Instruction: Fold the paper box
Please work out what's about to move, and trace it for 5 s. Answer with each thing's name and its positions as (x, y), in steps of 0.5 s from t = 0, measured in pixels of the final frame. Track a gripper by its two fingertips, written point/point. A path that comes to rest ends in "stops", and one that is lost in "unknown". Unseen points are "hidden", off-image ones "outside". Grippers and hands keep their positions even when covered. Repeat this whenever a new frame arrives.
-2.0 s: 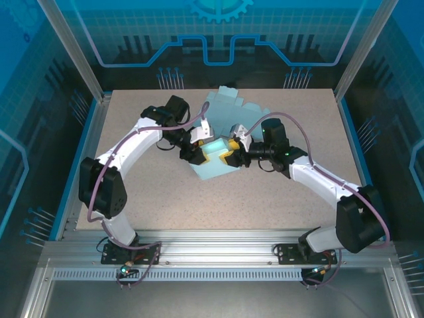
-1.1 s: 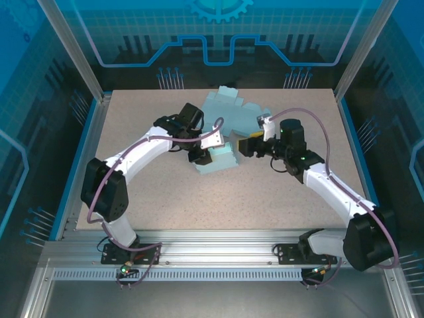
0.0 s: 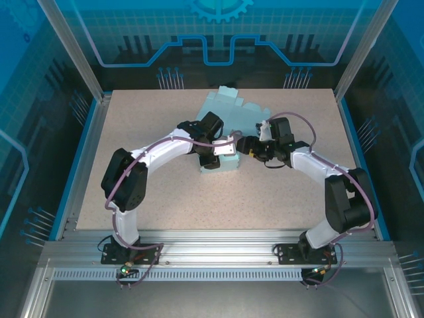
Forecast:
robot's left gripper: (215, 155)/(216, 165) (215, 153)/(217, 164) (215, 153)/(216, 163) (214, 151)/(217, 165) (215, 152)/(217, 164) (214, 152)/(217, 165) (214, 153)/(216, 165) (213, 152)/(216, 165) (214, 143)/(219, 159) (179, 137)/(199, 139) (183, 154)/(198, 146)
robot's right gripper: (236, 147)/(246, 152) (235, 148)/(241, 150) (236, 148)/(239, 149) (237, 147)/(240, 148) (237, 145)/(243, 148) (237, 144)/(245, 147) (235, 149)/(241, 152) (235, 152)/(239, 154) (234, 151)/(237, 153) stops

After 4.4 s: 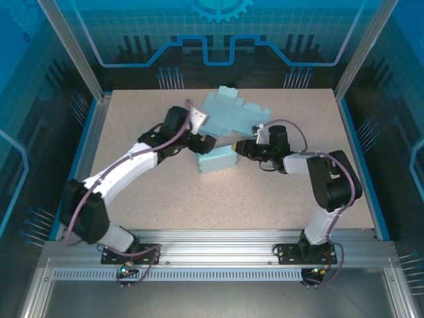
robot's left gripper: (194, 130)/(212, 140) (181, 155)/(197, 148) (188, 155)/(198, 149) (190, 159)/(198, 153) (191, 161)/(199, 153) (192, 162)/(199, 156) (195, 158)/(197, 156) (194, 158)/(196, 156) (199, 165)/(203, 164) (192, 175)/(200, 175) (171, 162)/(191, 159)
robot's right gripper: (234, 150)/(238, 152) (231, 148)/(236, 150) (231, 148)/(236, 150) (231, 148)/(236, 150) (231, 147)/(235, 149) (231, 148)/(235, 149) (230, 147)/(235, 149) (230, 147)/(235, 148) (234, 151)/(240, 151) (238, 176)/(248, 177) (228, 171)/(238, 171)

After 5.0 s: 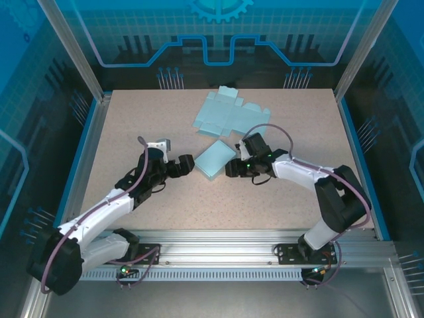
light blue folded paper box: (215, 160) (207, 156) (196, 149) (195, 150) (188, 149) (171, 149) (168, 150) (167, 150) (165, 150) stops
light blue paper box blank: (230, 116) (230, 116) (230, 115) (230, 115) (230, 115) (230, 115) (232, 117) (236, 133) (228, 159) (225, 169) (225, 169)
robot's left gripper: (171, 162)/(191, 159) (164, 156)/(186, 153) (174, 137)/(198, 138) (205, 137)/(226, 145) (183, 140)/(203, 147) (168, 141)/(189, 144) (162, 141)/(185, 142) (171, 145)/(193, 142) (181, 150)/(198, 146) (184, 168)/(201, 165) (184, 173)/(198, 170)
robot's right gripper: (228, 171)/(238, 171) (202, 170)/(212, 168) (210, 152)/(222, 151) (244, 138)/(257, 134) (245, 141)/(259, 135) (242, 139)/(255, 131) (244, 137)/(248, 134) (243, 158)/(243, 157) (213, 188)/(225, 182) (241, 137)/(253, 137) (238, 139)/(246, 140)

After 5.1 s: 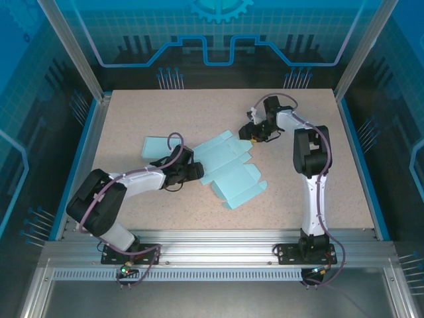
light blue paper box blank: (225, 169) (227, 172) (233, 150) (227, 157) (225, 156) (225, 156) (227, 158) stops
robot's left gripper: (185, 174)/(199, 171) (190, 173)/(205, 170) (190, 127)/(211, 138) (192, 120)/(203, 137) (201, 126)/(206, 139) (203, 129)/(205, 133) (209, 136)/(209, 136) (217, 134)/(217, 134) (221, 135)/(221, 135) (223, 135)/(223, 136) (222, 132)/(223, 132)
robot's right gripper: (238, 139)/(245, 140) (240, 145)/(241, 145) (247, 126)/(247, 125) (242, 132)/(243, 132) (241, 132)/(241, 131) (240, 131)/(240, 131) (244, 134)/(246, 133) (258, 145)/(267, 147) (256, 131)/(265, 134) (242, 124)/(252, 128) (236, 131)/(242, 134)

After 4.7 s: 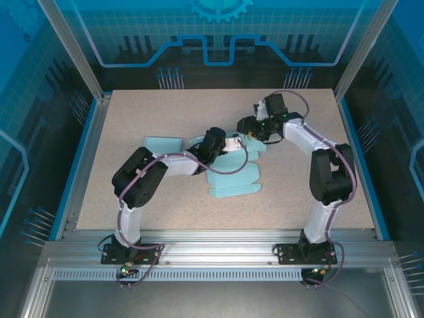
light blue paper box blank: (229, 161) (229, 157) (229, 155) (229, 156) (229, 156) (229, 155) (229, 154) (228, 154) (229, 152) stops
robot's right gripper: (237, 130)/(247, 134) (236, 131)/(242, 134) (253, 145)/(263, 149) (253, 153)/(263, 157) (249, 149)/(256, 152) (250, 147)/(257, 151) (245, 145)/(252, 149) (242, 148)/(248, 151) (257, 148)/(264, 152) (277, 133)/(283, 137) (255, 124)/(260, 127)

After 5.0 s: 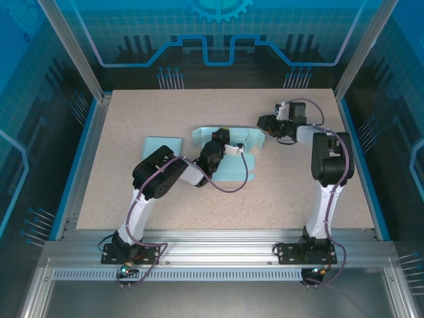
light blue paper box blank: (229, 151) (228, 151) (227, 152) (227, 152) (226, 151) (226, 151) (228, 152) (229, 154) (227, 159) (231, 164) (235, 169)
robot's left gripper: (226, 129)/(226, 129) (227, 130)/(227, 130) (227, 130)/(227, 130) (226, 129)/(226, 129) (225, 129)/(225, 130) (226, 130)/(226, 130) (226, 130)/(226, 130) (231, 127)/(234, 142) (210, 122)/(227, 133) (177, 123)/(200, 131) (164, 140)/(187, 140)
robot's right gripper: (256, 124)/(260, 127) (252, 139)/(257, 142) (253, 148)/(258, 150) (246, 145)/(253, 147) (243, 148)/(250, 148) (243, 142)/(250, 142) (242, 140)/(246, 139) (247, 138)/(248, 138) (244, 144)/(245, 143) (251, 148)/(252, 147) (257, 154)/(258, 154)

